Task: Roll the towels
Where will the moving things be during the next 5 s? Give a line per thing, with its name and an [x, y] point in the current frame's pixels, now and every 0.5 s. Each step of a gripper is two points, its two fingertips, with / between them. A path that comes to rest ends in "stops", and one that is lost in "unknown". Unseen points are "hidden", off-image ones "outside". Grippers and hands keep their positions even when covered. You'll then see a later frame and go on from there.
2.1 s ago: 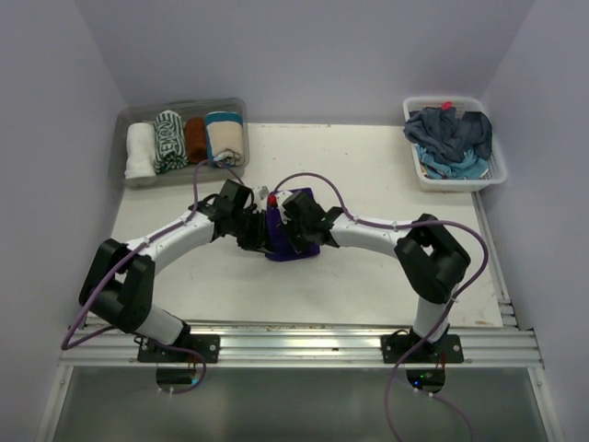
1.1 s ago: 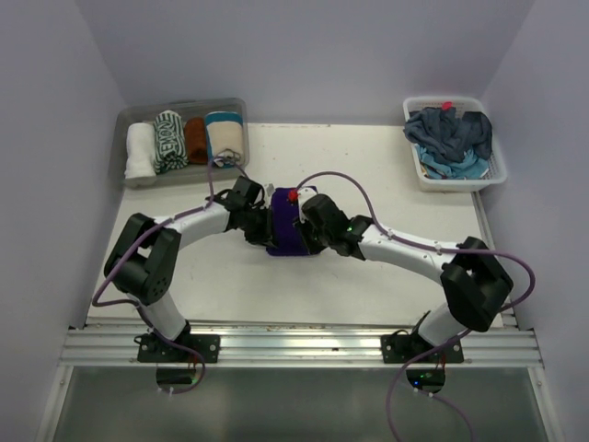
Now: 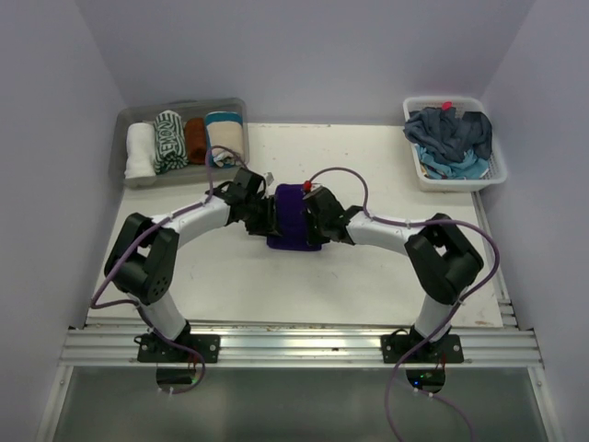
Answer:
purple towel: [295, 217] [300, 217] [299, 216] [298, 215] [296, 223] [296, 228] [295, 229] [294, 229] [294, 229] [294, 228] [297, 226]
robot's left gripper: [271, 234]/[281, 233] [269, 230]/[278, 229] [255, 228]/[264, 226] [252, 233]/[261, 230] [244, 237]/[266, 232] [255, 254]/[274, 244] [263, 251]/[274, 243] [266, 238]/[276, 231] [265, 239]/[276, 232] [264, 239]/[277, 231] [262, 235]/[270, 231]
robot's right gripper: [308, 240]/[309, 240] [307, 240]/[316, 236] [300, 249]/[309, 238] [302, 241]/[303, 239] [296, 247]/[297, 247] [290, 251]/[291, 251] [285, 256]/[294, 252] [295, 244]/[305, 240] [306, 245]/[310, 243] [311, 239]/[311, 239] [318, 236]/[318, 236]

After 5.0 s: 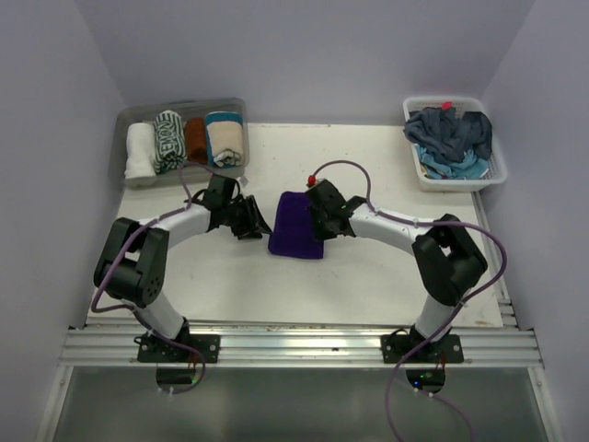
purple towel: [297, 227] [298, 225] [298, 225] [300, 224] [300, 223] [299, 223] [297, 227] [292, 237] stops
robot's left gripper: [262, 235]/[271, 231] [275, 236]/[279, 236] [278, 240]/[282, 239] [278, 237]/[281, 237] [277, 237]/[281, 236] [275, 236]/[283, 234] [249, 216]/[264, 212] [233, 219]/[253, 213] [256, 241]/[260, 240] [268, 239]/[268, 239] [273, 238]/[273, 238]
robot's right gripper: [317, 236]/[317, 236] [319, 236]/[319, 236] [316, 235]/[321, 234] [290, 247]/[298, 237] [295, 258]/[303, 243] [301, 245]/[301, 245] [295, 253]/[295, 253] [287, 256]/[287, 256] [278, 261]/[278, 261] [276, 257]/[276, 257] [282, 251]/[290, 250]

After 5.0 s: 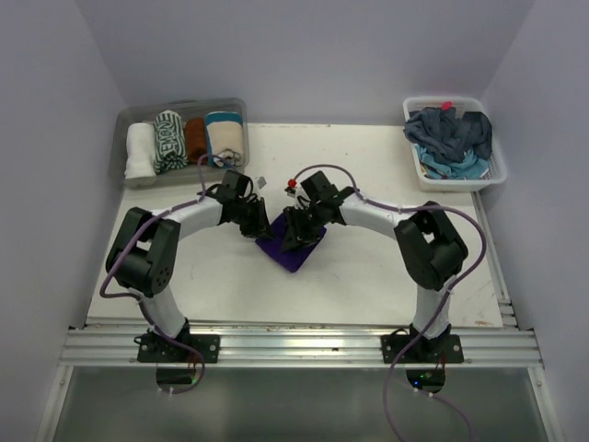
robot's left gripper: [273, 238]/[273, 238] [274, 237]/[274, 237] [273, 236]/[273, 236] [272, 236]/[273, 235] [272, 236]/[273, 235] [272, 236]/[273, 235] [271, 235]/[272, 235] [249, 228]/[272, 224] [228, 218]/[252, 212] [242, 239]/[265, 233] [258, 245]/[269, 241]
robot's right gripper: [282, 251]/[290, 250] [286, 262]/[289, 260] [291, 261]/[291, 261] [293, 251]/[304, 248] [274, 259]/[284, 245] [278, 268]/[284, 252] [280, 260]/[285, 250] [282, 246]/[282, 246] [279, 246]/[279, 246] [276, 251]/[276, 251] [274, 251]/[279, 253]

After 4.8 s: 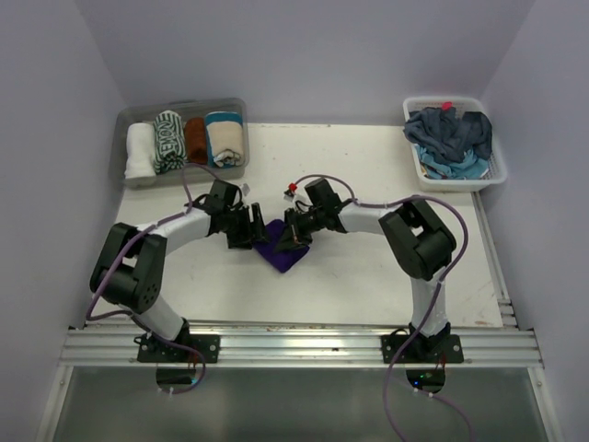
robot's left gripper: [252, 246]/[270, 241] [260, 242]/[269, 239] [259, 242]/[268, 239] [259, 243]/[269, 239] [251, 244]/[273, 237] [244, 232]/[267, 224] [258, 235]/[278, 229] [268, 233]/[280, 229] [268, 234]/[280, 230] [264, 236]/[284, 230] [262, 230]/[286, 223]
robot's right gripper: [275, 252]/[275, 252] [281, 249]/[295, 244] [277, 262]/[290, 246] [274, 264]/[284, 248] [279, 258]/[279, 257] [281, 245]/[282, 245] [282, 244]/[283, 245] [285, 245]/[300, 243] [271, 255]/[288, 241] [285, 250]/[285, 250] [285, 250]/[285, 250]

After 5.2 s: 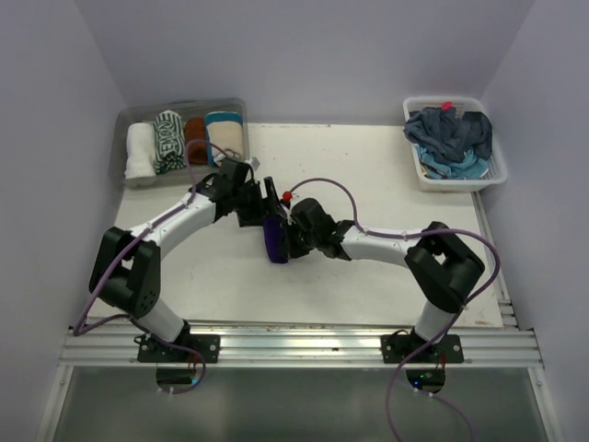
purple towel: [277, 236] [273, 238] [275, 237] [272, 223] [240, 172] [202, 132] [196, 142] [196, 147] [195, 156] [200, 143] [203, 145]
clear plastic bin: [180, 142] [180, 142] [180, 142] [180, 142] [180, 142] [180, 142] [180, 142] [180, 143] [181, 151] [181, 155] [181, 156]
rolled brown towel: [195, 140] [195, 140] [195, 140] [195, 140] [195, 140] [195, 140] hidden hidden [198, 149] [197, 156] [197, 157]
rolled beige and teal towel: [225, 139] [225, 139] [225, 139] [225, 139] [225, 139] [225, 139] [225, 139] [225, 141] [227, 151] [228, 156] [228, 157]
robot's left gripper: [264, 223]/[285, 216] [259, 233]/[281, 226] [268, 241]/[284, 236] [270, 227]/[274, 226] [238, 161]/[243, 161] [198, 132]/[203, 131] [193, 147]/[197, 146] [195, 150]/[199, 149] [191, 167]/[195, 166] [195, 136]/[200, 135] [207, 152]/[211, 151]
robot's right gripper: [279, 253]/[279, 253] [277, 255]/[277, 255] [278, 255]/[278, 255] [275, 254]/[295, 248] [307, 249]/[330, 245] [312, 252]/[335, 249] [315, 256]/[337, 255] [313, 258]/[336, 256] [306, 253]/[329, 251] stops

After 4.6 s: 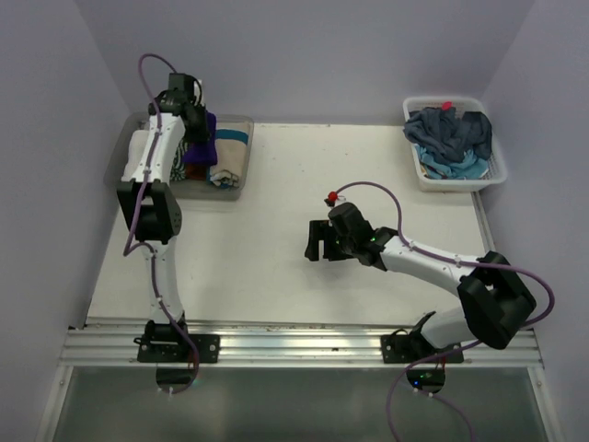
dark grey-blue towel: [448, 134] [448, 134] [448, 134] [448, 134] [448, 134] [447, 133] [446, 128] [372, 185] [307, 239] [307, 239] [302, 230]
robot's left gripper: [202, 142]/[207, 141] [203, 150]/[215, 149] [196, 140]/[221, 138] [181, 114]/[213, 110] [219, 184]/[251, 184] [229, 197]/[261, 196] [226, 194]/[259, 192] [212, 178]/[246, 174] [217, 212]/[250, 212] [227, 252]/[253, 252] [245, 216]/[245, 216]
robot's right gripper: [306, 254]/[329, 252] [306, 258]/[328, 255] [308, 260]/[331, 257] [347, 199]/[374, 202] [423, 142]/[444, 155] [432, 142]/[445, 151] [446, 130]/[446, 130] [357, 135]/[357, 135] [341, 246]/[357, 248] [361, 243]/[374, 248] [366, 209]/[366, 209]

